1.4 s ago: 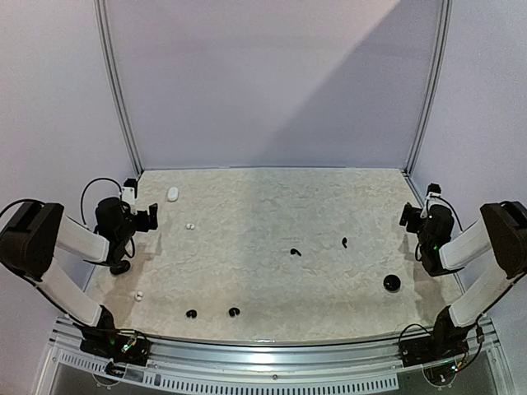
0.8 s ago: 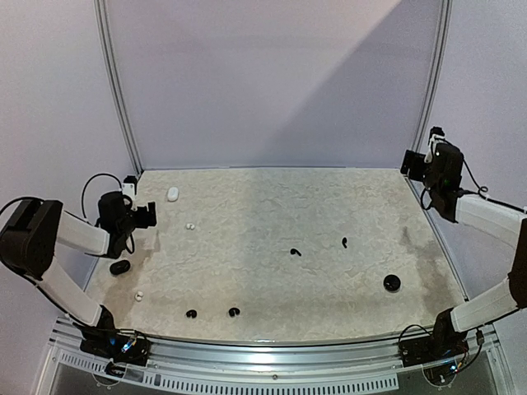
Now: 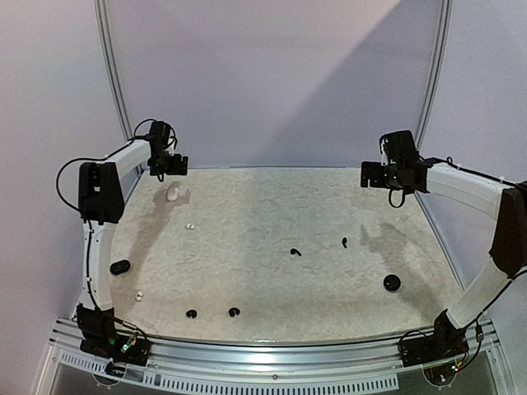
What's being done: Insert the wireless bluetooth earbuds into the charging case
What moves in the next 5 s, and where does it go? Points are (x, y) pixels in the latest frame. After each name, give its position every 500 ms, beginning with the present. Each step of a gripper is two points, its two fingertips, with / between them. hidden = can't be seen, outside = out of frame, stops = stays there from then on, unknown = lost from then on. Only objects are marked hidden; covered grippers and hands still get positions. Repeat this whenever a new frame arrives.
white charging case: (173, 193) (175, 186) (176, 178) (178, 172) hidden hidden hidden hidden (262, 189) (260, 191) (263, 197)
robot's left gripper: (163, 172)/(185, 171) (165, 195)/(182, 193) (168, 196)/(178, 195) (184, 165)/(192, 172) (202, 201)/(201, 218) (217, 189)/(217, 206) (220, 185)/(220, 203) (214, 173)/(216, 217) (144, 258)/(153, 279) (131, 277)/(130, 306) (146, 289)/(133, 315)
robot's right gripper: (361, 175)/(390, 177) (358, 180)/(388, 181) (358, 178)/(387, 179) (335, 151)/(358, 153) (250, 161)/(262, 157) (223, 196)/(230, 194) (217, 200)/(220, 199) (221, 201)/(223, 200) (261, 195)/(265, 195) (259, 196)/(264, 196) (265, 208)/(269, 207)

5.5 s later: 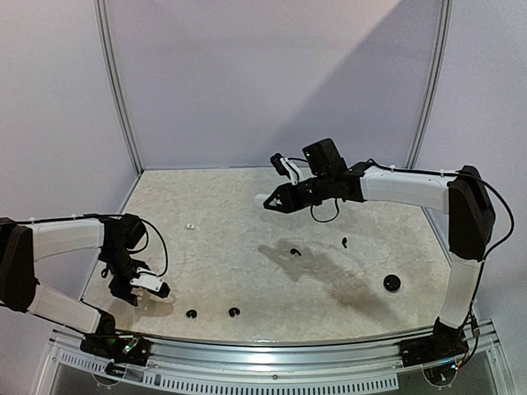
white charging case: (265, 201) (265, 202) (269, 203) (301, 195) (306, 198) (305, 199) (305, 199) (304, 199) (307, 198) (322, 198) (326, 197)
white earbud: (139, 296) (140, 296) (145, 287) (149, 283) (149, 282) (149, 282) (149, 281) (149, 280) hidden hidden (263, 257)
robot's left gripper: (144, 288)/(136, 305) (142, 289)/(136, 302) (146, 283)/(142, 292) (196, 248)/(189, 256) (152, 259)/(152, 283) (148, 271)/(153, 285) (147, 277)/(151, 287) (147, 281)/(149, 285) (180, 250)/(181, 255) (259, 244)/(260, 249) (260, 243)/(263, 262)
robot's right gripper: (265, 206)/(270, 205) (265, 206)/(270, 205) (268, 208)/(273, 207) (305, 198)/(310, 197) (307, 203)/(312, 202) (304, 204)/(309, 204) (304, 205)/(309, 204) (303, 204)/(308, 203) (306, 203)/(311, 202) (323, 203)/(328, 202) (326, 202)/(331, 201)

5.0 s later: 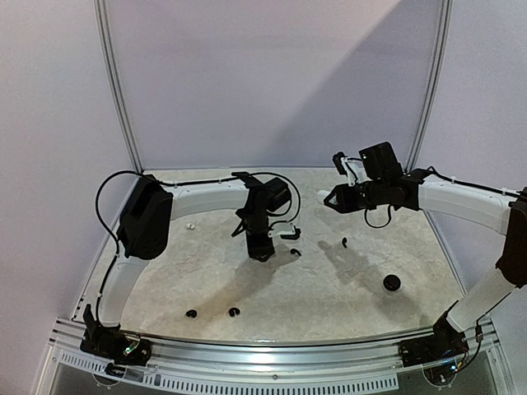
white charging case: (326, 197) (326, 197) (324, 197) (323, 197) (321, 197) (321, 197) (321, 197) (322, 199) (323, 196) (309, 176) (284, 162)
white earbud: (190, 226) (190, 226) (190, 226) (190, 226) (190, 226) (190, 226) (223, 222) (256, 233) (263, 235) stops
robot's left gripper: (260, 243)/(263, 261) (243, 220)/(249, 244) (170, 209)/(189, 224) (176, 218)/(198, 224) (182, 225)/(196, 227) (187, 226)/(193, 227) (218, 219)/(224, 220) (257, 232)/(263, 234) (252, 231)/(273, 237) (206, 173)/(228, 184) (131, 182)/(154, 188)
robot's right gripper: (326, 202)/(331, 201) (326, 202)/(331, 201) (324, 202)/(329, 201) (323, 205)/(328, 204) (321, 201)/(326, 201) (321, 201)/(326, 201) (321, 202)/(326, 201) (321, 203)/(327, 203) (322, 201)/(328, 201) (312, 180)/(317, 178) (281, 172)/(285, 170)

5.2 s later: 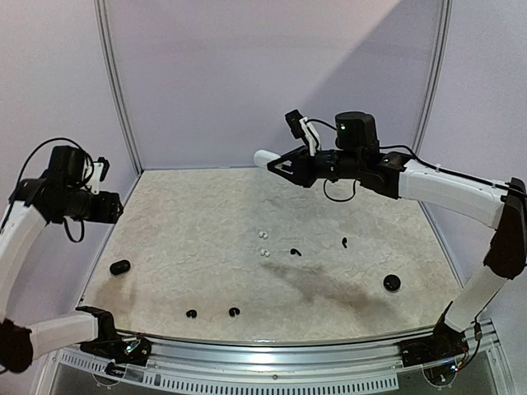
white charging case: (268, 160) (232, 183) (221, 207) (218, 220) (219, 223) (219, 223) (220, 222) (219, 223) (221, 228) stops
robot's left gripper: (100, 209)/(123, 210) (152, 208)/(165, 224) (204, 217)/(210, 246) (205, 221)/(209, 241) (211, 227)/(212, 234) (212, 227)/(214, 234) (212, 225)/(214, 233) (211, 226)/(213, 234) (213, 231)/(214, 240) (211, 230)/(213, 238) (209, 234)/(212, 240)
robot's right gripper: (268, 167)/(272, 165) (235, 191)/(236, 185) (223, 216)/(223, 209) (223, 230)/(221, 222) (223, 233)/(221, 225) (224, 235)/(221, 219) (220, 231)/(219, 218) (220, 231)/(219, 219) (219, 221)/(219, 208) (217, 217)/(217, 206) (217, 212)/(217, 199)

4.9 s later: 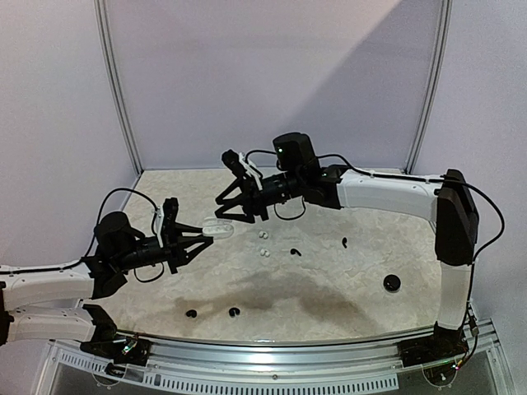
white charging case: (218, 229) (214, 226) (213, 225) (213, 225) (213, 225) (213, 227) (212, 228) (213, 231) (215, 234) (218, 241) (221, 242)
white earbud: (264, 253) (264, 253) (264, 253) (264, 253) (264, 253) (262, 256) (260, 258) (258, 244) (258, 216) (234, 185) (214, 222)
robot's left gripper: (210, 233)/(212, 239) (206, 232)/(209, 237) (205, 232)/(208, 237) (205, 232)/(208, 237) (205, 232)/(208, 237) (205, 234)/(208, 239) (204, 235)/(207, 240) (204, 235)/(207, 240) (206, 239)/(208, 246) (210, 245)/(211, 252) (212, 246)/(213, 254)
robot's right gripper: (217, 215)/(217, 202) (241, 183)/(244, 178) (272, 222)/(276, 219) (267, 246)/(269, 243) (266, 251)/(268, 249) (264, 254)/(266, 251) (261, 257)/(263, 254) (261, 257)/(261, 256) (259, 219)/(260, 218) (225, 195)/(225, 194) (217, 226)/(217, 225)

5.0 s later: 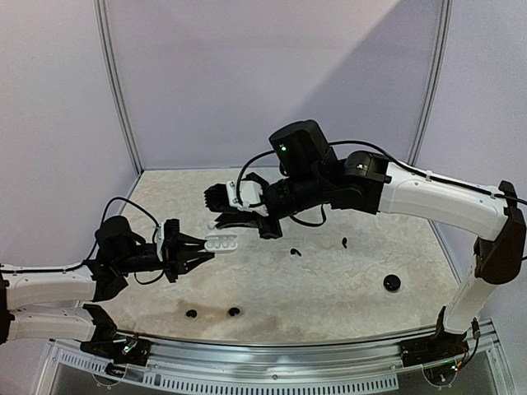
white earbud: (212, 225) (213, 227) (214, 230) (214, 233) (215, 235) (214, 235) (214, 237) (214, 240) stops
robot's right gripper: (217, 226)/(217, 225) (217, 229)/(217, 227) (225, 237)/(225, 236) (225, 237)/(225, 236) (218, 237)/(218, 236) (218, 235)/(218, 234) (224, 227)/(224, 226) (234, 230)/(234, 228) (233, 232)/(233, 231) (233, 238)/(233, 237) (233, 241)/(233, 240)

